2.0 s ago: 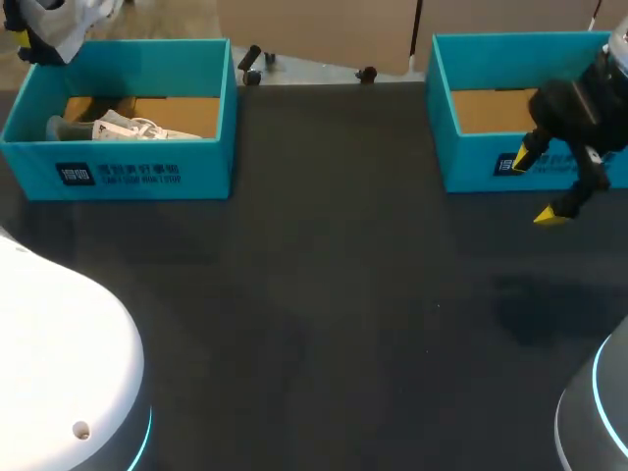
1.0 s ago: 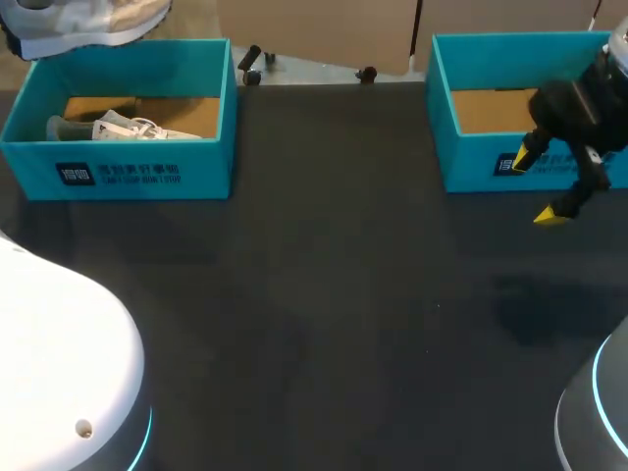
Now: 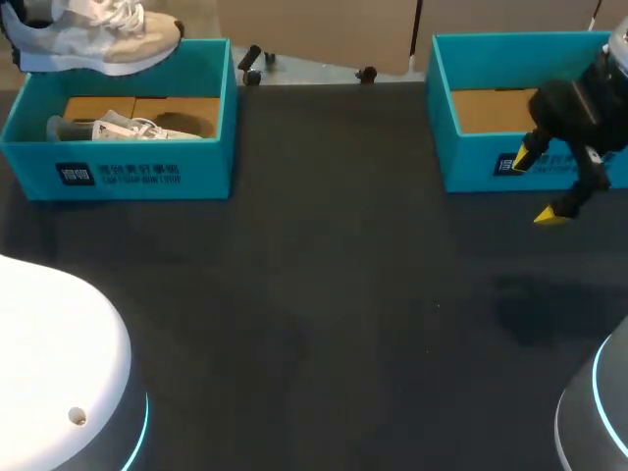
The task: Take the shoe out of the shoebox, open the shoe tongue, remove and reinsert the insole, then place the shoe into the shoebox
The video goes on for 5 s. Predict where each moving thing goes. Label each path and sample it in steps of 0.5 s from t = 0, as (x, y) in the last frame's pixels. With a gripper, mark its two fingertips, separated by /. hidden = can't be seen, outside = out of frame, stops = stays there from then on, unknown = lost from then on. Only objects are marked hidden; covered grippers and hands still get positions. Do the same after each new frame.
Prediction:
white sneaker with beige toe: (93, 31) (100, 43) (116, 64) (130, 78) (141, 90) (146, 98) stops
robot's left gripper: (12, 30)/(3, 29) (15, 35)/(5, 33) (39, 57)/(30, 55) (58, 74)/(50, 71) (73, 85)/(66, 84) (81, 95)/(74, 93) (92, 100)/(67, 94) (98, 84)/(56, 77) (76, 60)/(32, 55) (52, 44)/(5, 38) (52, 46)/(5, 40)

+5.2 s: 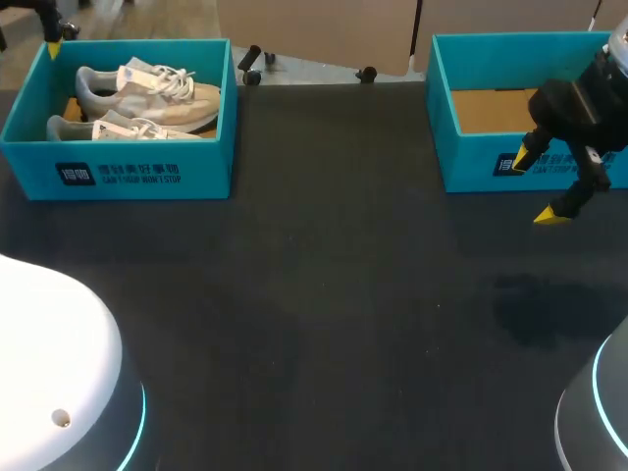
white sneaker with black N logo: (128, 146) (128, 146) (128, 146) (128, 146) (127, 145) (126, 144) (122, 135) (111, 107) (101, 70) (117, 59) (152, 80)
robot's left gripper: (50, 55)/(3, 50) (44, 92)/outside (47, 114)/(19, 112) (64, 132)/(37, 130) (66, 141)/(37, 138) (69, 150)/(50, 148) (56, 147)/(49, 146) (38, 114)/(31, 112) (19, 62)/(12, 60) (31, 44)/(23, 41) (67, 69)/(58, 67)

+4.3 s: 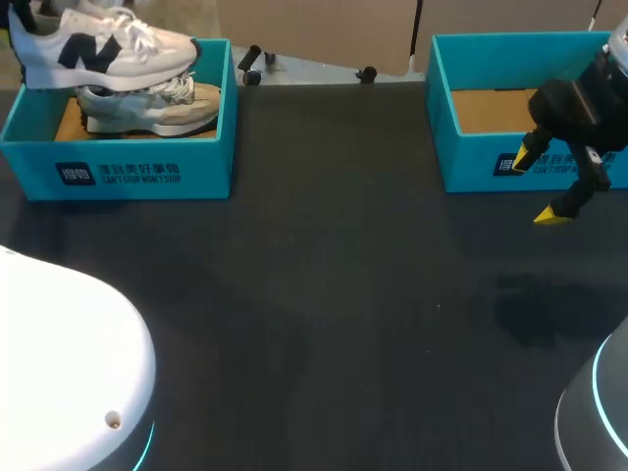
white sneaker with black N logo: (103, 51) (138, 72) (174, 92) (228, 135) (287, 184) (322, 223) (340, 258) (342, 291) (346, 299) stops
robot's left gripper: (21, 46)/(13, 43) (53, 57)/(45, 55) (84, 88)/(75, 85) (130, 134)/(120, 132) (190, 191)/(180, 189) (228, 239)/(218, 238) (243, 272)/(233, 271) (247, 297)/(238, 296) (258, 299)/(250, 298) (275, 296)/(248, 293) (290, 266)/(235, 269)

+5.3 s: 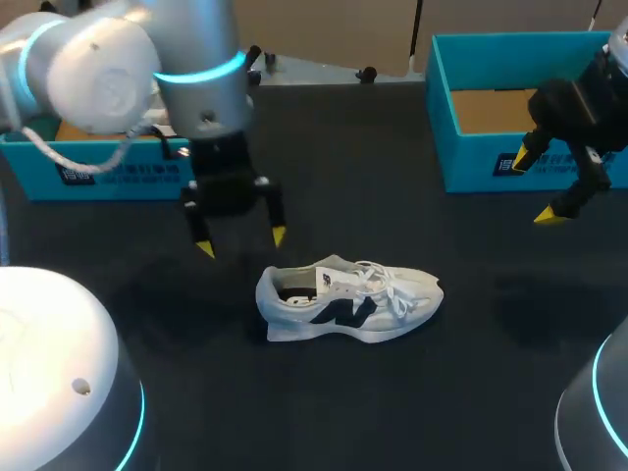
robot's left gripper: (274, 243)/(217, 254) (237, 232)/(186, 257) (223, 242)/(176, 274) (220, 243)/(175, 278) (180, 232)/(145, 277) (158, 239)/(137, 285) (163, 263)/(149, 307) (164, 262)/(149, 306) (169, 259)/(160, 305) (195, 269)/(191, 315) (232, 276)/(230, 321)

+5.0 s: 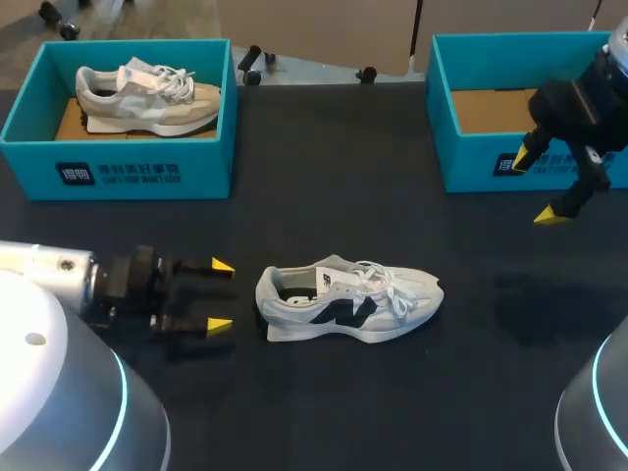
robot's left gripper: (232, 276)/(230, 321) (241, 279)/(239, 325) (250, 280)/(249, 326) (272, 284)/(272, 330) (283, 286)/(285, 330) (289, 288)/(291, 327) stops
robot's right gripper: (540, 222)/(520, 174) (540, 222)/(520, 174) (540, 222)/(520, 174) (540, 222)/(520, 174) (540, 222)/(520, 174) (540, 222)/(520, 174) (540, 222)/(520, 174) (501, 210)/(502, 163) (427, 228)/(458, 188) (365, 248)/(409, 215) (327, 266)/(373, 237)

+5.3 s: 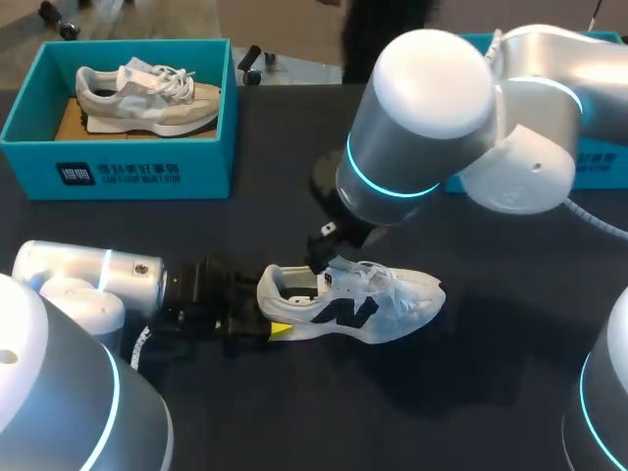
robot's right gripper: (319, 269)/(365, 240) (320, 261)/(369, 236) (320, 259)/(377, 246) (308, 270)/(363, 262) (307, 281)/(360, 273) (319, 290)/(370, 280) (337, 286)/(383, 273) (366, 273)/(375, 271) (404, 267)/(406, 267) (425, 279)/(427, 279) (425, 288)/(455, 280)

